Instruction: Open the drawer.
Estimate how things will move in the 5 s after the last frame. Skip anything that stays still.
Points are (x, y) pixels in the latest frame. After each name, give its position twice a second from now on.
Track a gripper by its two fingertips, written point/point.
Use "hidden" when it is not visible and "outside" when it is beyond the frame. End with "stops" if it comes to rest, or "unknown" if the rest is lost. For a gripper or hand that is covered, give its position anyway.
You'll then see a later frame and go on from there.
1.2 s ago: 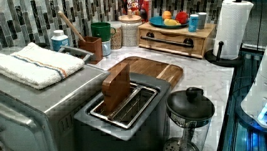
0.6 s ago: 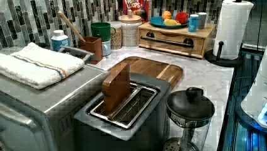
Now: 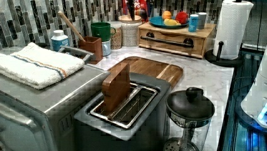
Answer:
black robot gripper: (133, 20)/(149, 18) (147, 24)/(159, 21) (155, 25)/(165, 23) (154, 25)/(163, 23) (152, 32)/(162, 29) (154, 42)/(163, 38) (157, 44)/(165, 39) (154, 46)/(164, 40) (153, 47)/(164, 41) (152, 48)/(164, 42) (147, 51)/(158, 45)

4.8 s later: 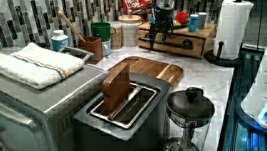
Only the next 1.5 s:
wooden drawer with black handle: (175, 39) (169, 44) (164, 49) (163, 50)
black robot gripper: (151, 48)/(163, 43) (141, 55)/(152, 50) (134, 61)/(146, 56) (132, 63)/(146, 57)

